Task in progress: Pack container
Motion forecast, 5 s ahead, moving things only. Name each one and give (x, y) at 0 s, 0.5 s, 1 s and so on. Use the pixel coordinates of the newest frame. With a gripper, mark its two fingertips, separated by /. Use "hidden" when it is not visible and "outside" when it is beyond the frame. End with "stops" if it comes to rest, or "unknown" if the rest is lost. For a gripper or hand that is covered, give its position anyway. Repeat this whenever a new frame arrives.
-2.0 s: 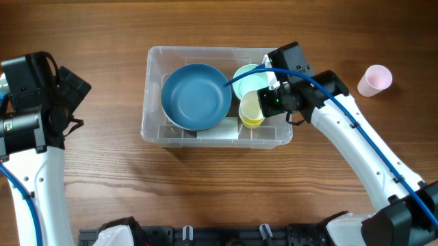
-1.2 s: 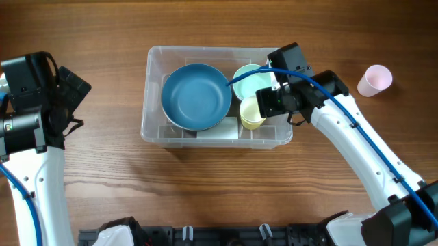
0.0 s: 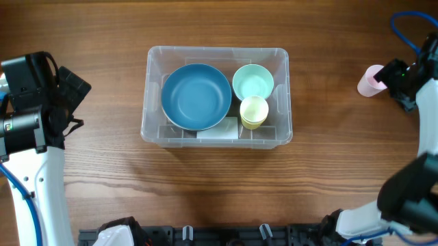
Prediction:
pink cup: (374, 81) (371, 80) (367, 79) (345, 65) (300, 70) (264, 99) (256, 105) stops
robot's right gripper: (380, 78)/(399, 97) (374, 83)/(385, 96) (379, 89)/(379, 89) (370, 69)/(370, 69) (306, 78)/(306, 78) (276, 93)/(276, 93) (270, 100)/(272, 99) (264, 87)/(284, 84) (306, 57)/(348, 59) (307, 57)/(350, 59) (311, 56)/(355, 59)

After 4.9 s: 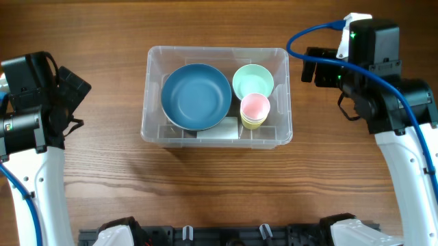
robot's left gripper: (45, 117)/(72, 83) (45, 117)/(72, 83) (45, 117)/(72, 83) (45, 117)/(72, 83) (45, 117)/(72, 83) (45, 117)/(72, 83) (45, 117)/(72, 83) (45, 117)/(72, 83) (30, 129)/(57, 91) (5, 222)/(35, 200) (23, 228)/(52, 211)
robot's right gripper: (307, 57)/(350, 59) (381, 103)/outside (348, 131)/(396, 130) (321, 121)/(360, 120) (312, 124)/(349, 123) (304, 128)/(341, 123) stops

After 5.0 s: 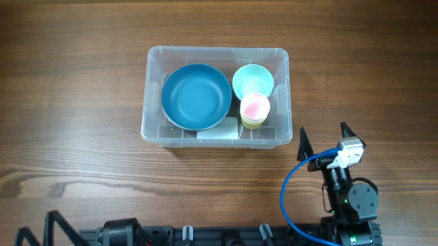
robot's left gripper: (23, 228)/(52, 211) (50, 206)/(78, 183) (81, 142)/(107, 129) (101, 134)/(129, 125) (106, 134)/(138, 128) (108, 131)/(145, 130) stops

